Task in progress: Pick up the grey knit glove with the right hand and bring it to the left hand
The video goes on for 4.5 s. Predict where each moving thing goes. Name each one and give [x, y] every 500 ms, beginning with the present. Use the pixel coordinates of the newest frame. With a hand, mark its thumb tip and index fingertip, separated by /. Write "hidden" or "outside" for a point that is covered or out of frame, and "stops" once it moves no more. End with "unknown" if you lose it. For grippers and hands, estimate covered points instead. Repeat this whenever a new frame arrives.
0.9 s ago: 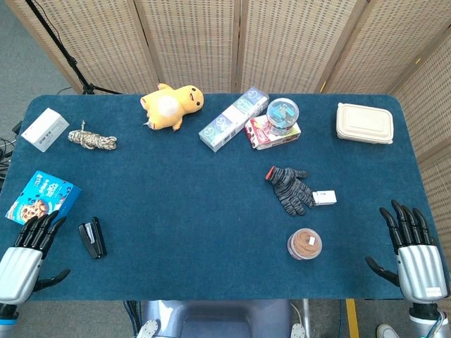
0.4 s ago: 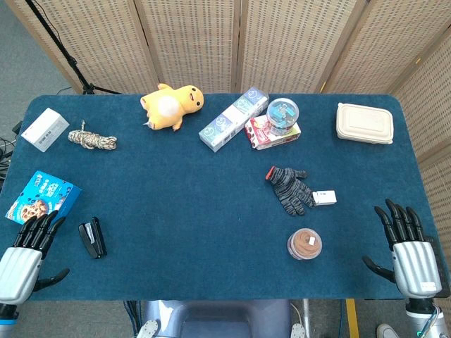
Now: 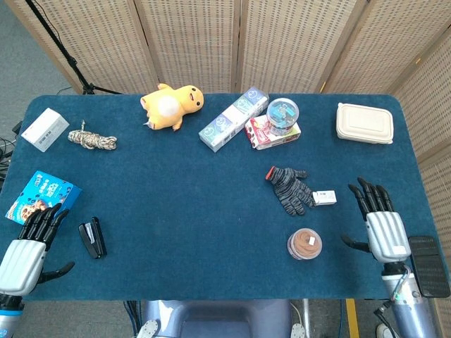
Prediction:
grey knit glove: [290, 189] [290, 189] [290, 189] [290, 189] [288, 187] [270, 191] [244, 200] [223, 208] stops
left robot hand: [74, 263]/[68, 210] [80, 256]/[76, 203] [81, 250]/[76, 197] [79, 248]/[73, 195] [82, 248]/[78, 196] [96, 244]/[104, 192] [126, 244]/[148, 194] [150, 244]/[180, 196] [158, 250]/[192, 203] [168, 250]/[195, 201]
right robot hand: [342, 236]/[349, 185] [299, 206]/[305, 158] [290, 204]/[297, 162] [286, 204]/[291, 168] [288, 194]/[290, 174] [273, 195]/[271, 177] [247, 202]/[243, 184] [227, 209]/[221, 193] stops

